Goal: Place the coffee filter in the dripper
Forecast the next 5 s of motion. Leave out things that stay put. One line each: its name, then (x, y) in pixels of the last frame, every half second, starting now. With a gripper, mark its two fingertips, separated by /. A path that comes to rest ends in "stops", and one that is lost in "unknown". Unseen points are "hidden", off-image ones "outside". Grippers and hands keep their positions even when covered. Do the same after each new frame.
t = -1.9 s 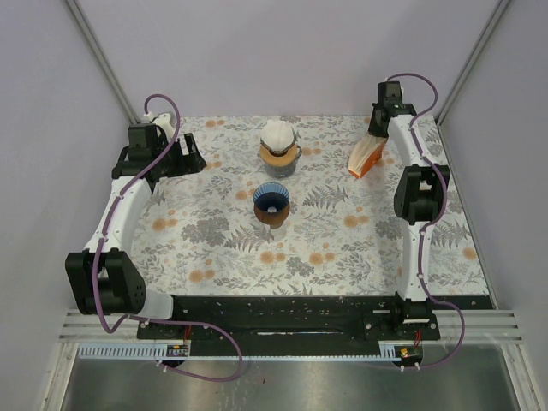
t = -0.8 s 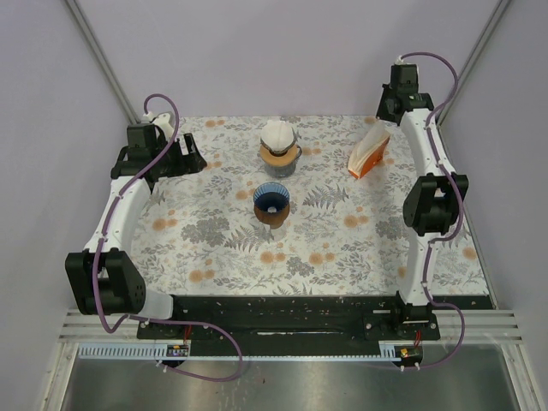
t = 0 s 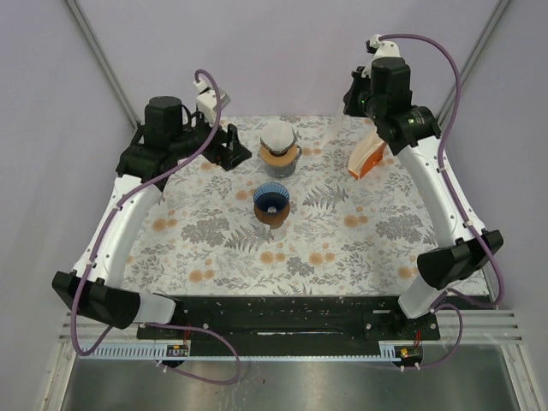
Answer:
white paper coffee filter: (333, 128) (309, 131) (296, 132) (288, 135) (282, 136) (280, 138) (278, 141) (276, 144) (274, 176) (270, 186) (269, 190)
robot's left gripper: (232, 138)/(251, 152) (274, 132)/(291, 151) (276, 133)/(285, 140) (277, 131)/(277, 131) (270, 129)/(270, 129) (271, 132)/(271, 132) (269, 132)/(269, 132) (258, 143)/(258, 143) (261, 187)/(261, 187) (254, 192)/(254, 192) (257, 199)/(257, 199)
robot's right gripper: (346, 97)/(346, 97) (308, 113)/(308, 113) (304, 112)/(304, 112) (291, 113)/(300, 114) (274, 129)/(288, 128) (279, 129)/(291, 129) (289, 129)/(289, 129) (288, 140)/(288, 140) (287, 188)/(287, 188) (282, 195)/(282, 195) (279, 194)/(289, 191)

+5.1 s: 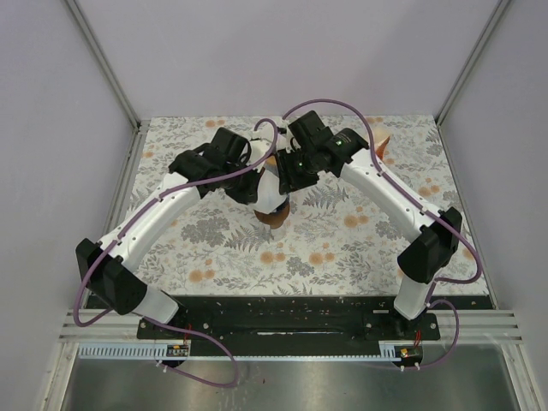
robot's left gripper: (257, 200)/(257, 200) (250, 193)/(263, 203) (226, 169)/(248, 180) (225, 190)/(245, 191) (233, 198)/(249, 196) (240, 199)/(252, 197) (249, 200)/(253, 200) (250, 200)/(252, 199) (247, 200)/(252, 199) (240, 196)/(255, 194) (181, 158)/(209, 155)
robot's right gripper: (280, 192)/(291, 189) (281, 180)/(290, 176) (270, 182)/(270, 182) (269, 210)/(269, 210) (269, 211)/(269, 211) (268, 211)/(268, 211) (268, 210)/(268, 210) (265, 204)/(266, 202) (269, 193)/(271, 192) (285, 172)/(289, 170) (349, 151)/(378, 154)

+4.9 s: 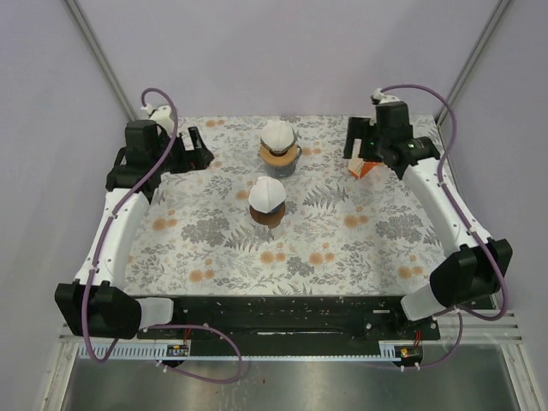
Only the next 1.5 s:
robot's left gripper: (186, 159)/(213, 156) (135, 178)/(166, 172) (147, 198)/(174, 191) (154, 199)/(181, 193)
robot's right gripper: (343, 151)/(373, 153) (390, 168)/(419, 177) (393, 174)/(420, 184) (399, 177)/(427, 187)

